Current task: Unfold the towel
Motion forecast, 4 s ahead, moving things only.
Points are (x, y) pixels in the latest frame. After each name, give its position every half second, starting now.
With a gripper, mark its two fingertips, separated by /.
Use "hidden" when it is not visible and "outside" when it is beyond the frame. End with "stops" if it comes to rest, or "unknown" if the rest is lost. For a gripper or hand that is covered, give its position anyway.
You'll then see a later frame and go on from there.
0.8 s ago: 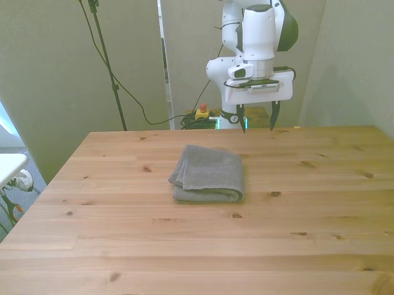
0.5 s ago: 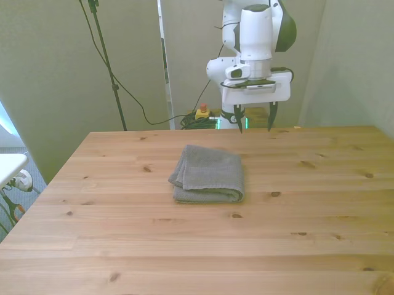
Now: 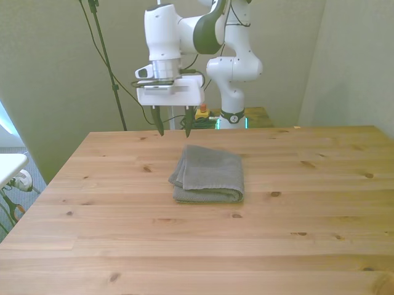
gray towel: (208, 175) (208, 175) (208, 175) (208, 175) (209, 175) (209, 175) (212, 173) (239, 172) (251, 171)
gripper: (163, 133)/(187, 135) (165, 147)/(188, 145) (170, 152)/(192, 148) (178, 160)/(201, 154) (185, 158)/(206, 151) (191, 156)/(201, 153) (199, 142)/(200, 142) (269, 127)/(269, 127) (288, 136)/(288, 136)

